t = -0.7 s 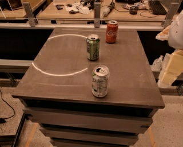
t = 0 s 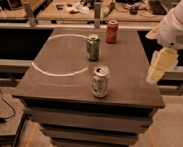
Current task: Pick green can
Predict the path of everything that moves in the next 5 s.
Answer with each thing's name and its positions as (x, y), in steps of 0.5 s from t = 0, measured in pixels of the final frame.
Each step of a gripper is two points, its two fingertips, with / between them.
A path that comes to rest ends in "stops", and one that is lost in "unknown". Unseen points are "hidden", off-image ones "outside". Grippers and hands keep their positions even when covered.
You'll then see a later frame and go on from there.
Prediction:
green can: (93, 47) (93, 47) (93, 47) (93, 47) (93, 47) (93, 47) (93, 47) (93, 47) (92, 47) (90, 46) (88, 41)
robot gripper: (151, 81)/(150, 72) (128, 74)/(127, 66) (114, 70)/(113, 63) (107, 67)/(106, 60) (103, 60)/(102, 53) (97, 53)/(97, 46) (90, 50)/(91, 43) (90, 48)/(91, 42) (90, 47)/(91, 42) (88, 46)/(89, 41) (87, 42)/(88, 37)

